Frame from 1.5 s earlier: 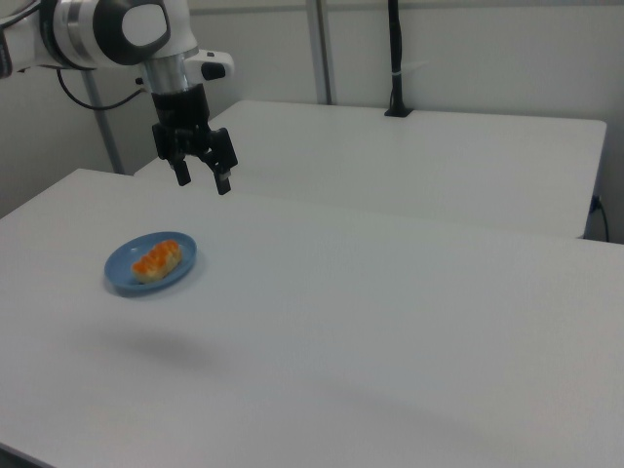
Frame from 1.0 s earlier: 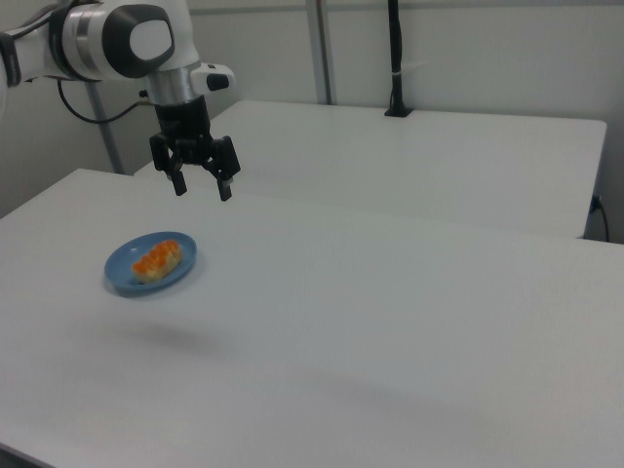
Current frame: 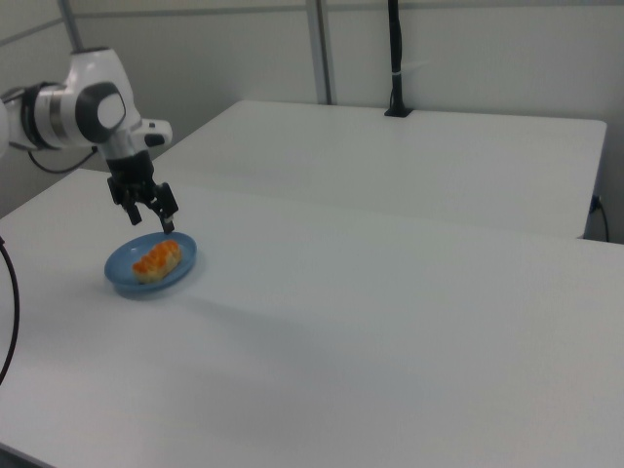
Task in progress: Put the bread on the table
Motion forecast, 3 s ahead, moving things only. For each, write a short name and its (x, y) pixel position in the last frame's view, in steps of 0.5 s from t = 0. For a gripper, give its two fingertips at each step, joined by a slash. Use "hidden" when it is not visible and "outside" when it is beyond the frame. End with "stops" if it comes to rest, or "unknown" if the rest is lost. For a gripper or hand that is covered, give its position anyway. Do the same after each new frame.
orange-topped bread roll: (157, 261) (160, 261) (202, 260) (244, 259) (270, 265) (283, 278) (295, 291)
gripper: (170, 233)/(141, 225) (172, 263)/(146, 254) (166, 258)/(158, 255) (215, 238)/(202, 237) (300, 275)/(284, 273) (318, 280)/(281, 277) (244, 206)/(206, 198)

